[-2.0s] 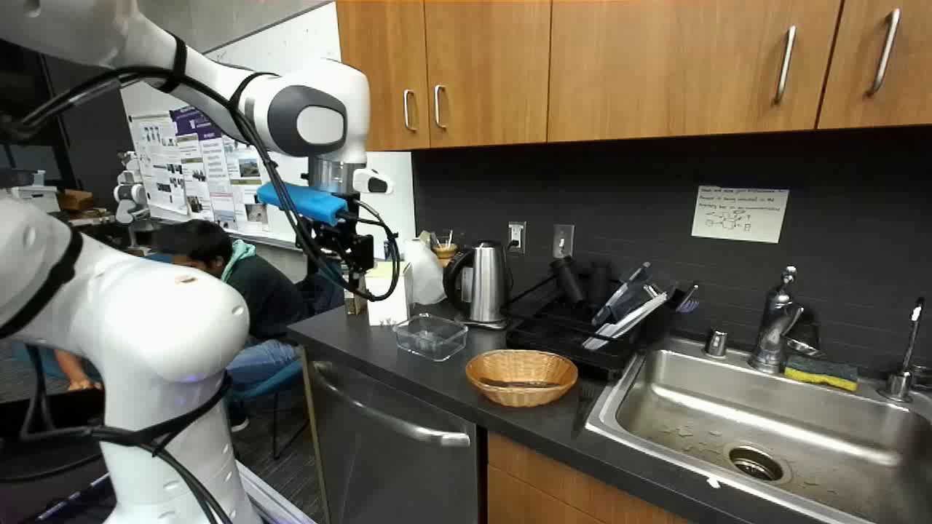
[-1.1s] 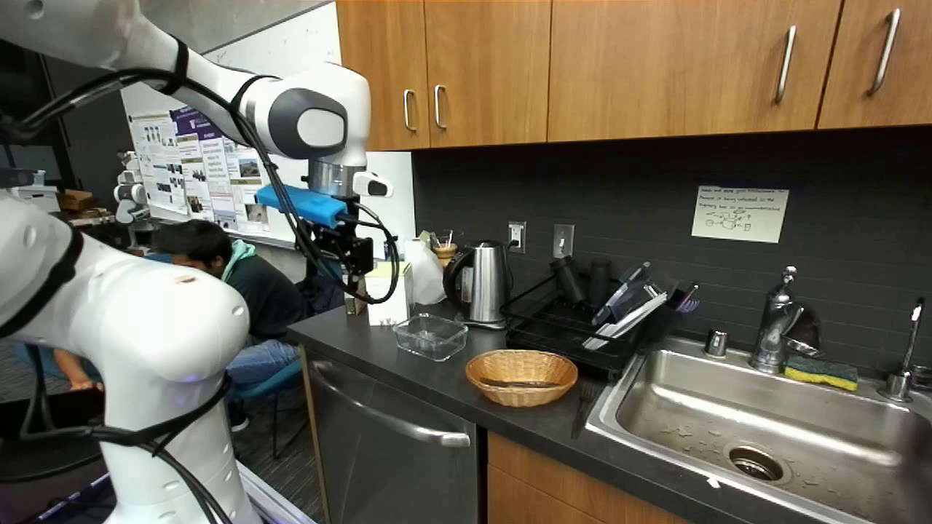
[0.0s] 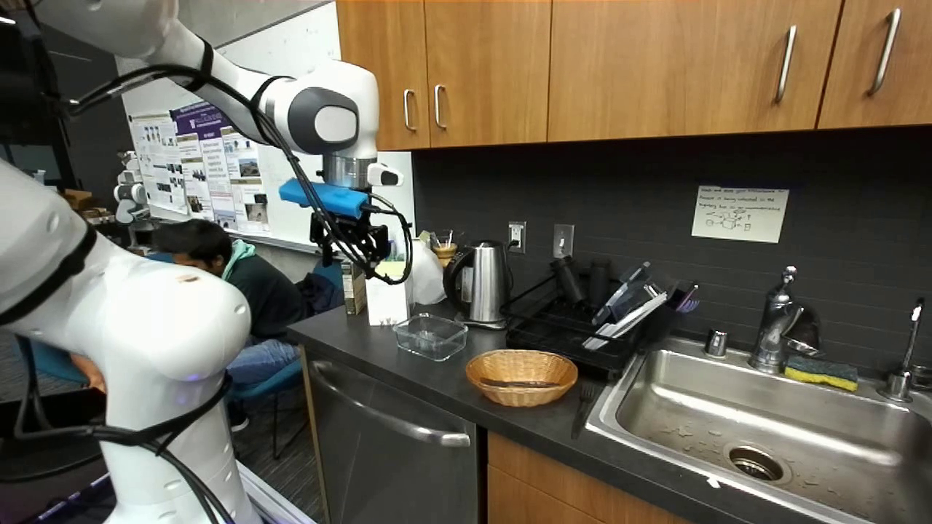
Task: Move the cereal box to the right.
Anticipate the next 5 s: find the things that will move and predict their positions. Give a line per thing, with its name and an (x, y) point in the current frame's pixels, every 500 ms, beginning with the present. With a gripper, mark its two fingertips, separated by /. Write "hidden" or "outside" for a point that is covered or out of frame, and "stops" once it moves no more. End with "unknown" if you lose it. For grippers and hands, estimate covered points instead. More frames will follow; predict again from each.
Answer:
gripper: (369, 278)/(330, 267) (379, 277)/(340, 268) (383, 271)/(344, 265) (375, 259)/(338, 255) (373, 247)/(336, 244) (365, 237)/(328, 235) (360, 235)/(324, 233) (360, 235)/(323, 233) (360, 235)/(323, 233) (365, 239)/(328, 237) (371, 250)/(335, 249)

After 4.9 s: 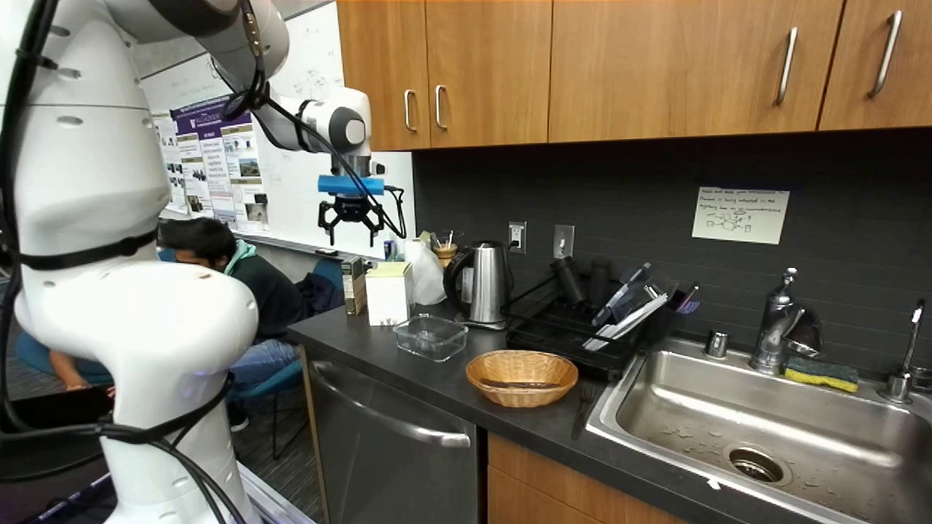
gripper: (370, 247)/(335, 246) (371, 255)/(337, 255) (370, 255)/(338, 256) (364, 253)/(332, 255) (363, 256)/(332, 258) (365, 261)/(335, 262) (366, 263)/(336, 265) (365, 268)/(336, 270) (367, 273)/(339, 275) (371, 276)/(343, 278) (380, 275)/(353, 278)

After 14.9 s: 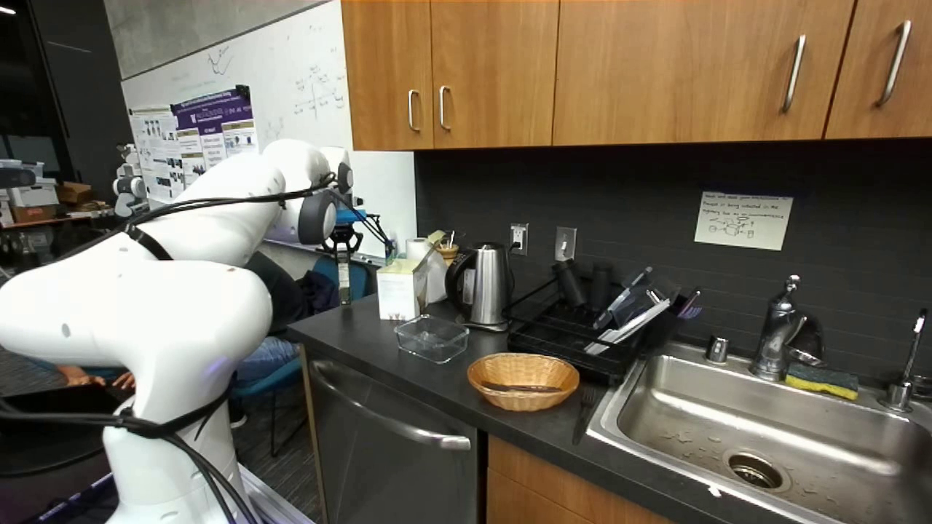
brown cereal box: (344, 277) (341, 276) (338, 278) (335, 284) (336, 291) (331, 298) (336, 301) (346, 304) (357, 306) (362, 307) (366, 306)
gripper: (349, 263)/(339, 264) (347, 261)/(337, 262) (343, 263)/(332, 264) (340, 270)/(329, 271) (341, 274)/(330, 274) (333, 281)/(322, 282) (334, 287)/(323, 287) (343, 290)/(333, 290) (356, 292)/(347, 291) (364, 293)/(355, 292) (367, 293)/(358, 293)

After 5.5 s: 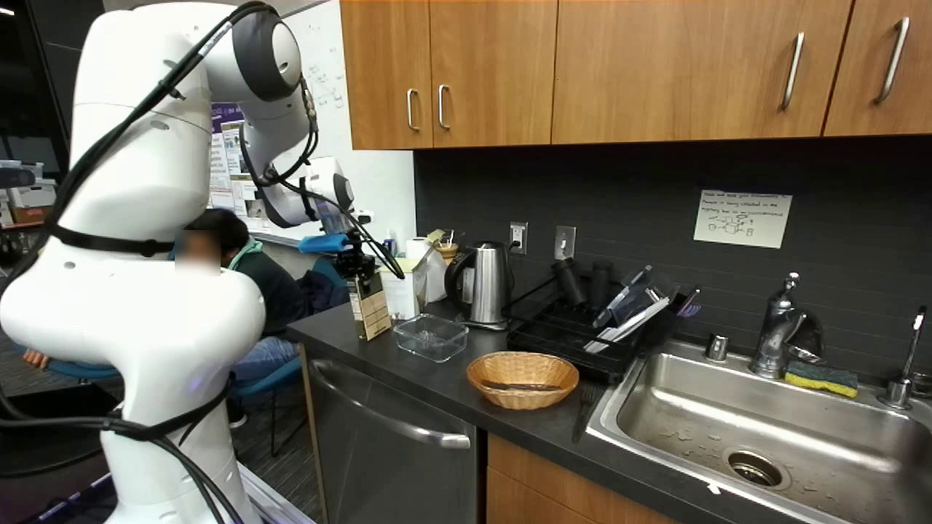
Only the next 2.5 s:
gripper: (368, 292)/(359, 292) (369, 291)/(358, 291) (373, 290)/(351, 288) (373, 283)/(349, 281) (370, 273)/(346, 272) (368, 265)/(343, 266)

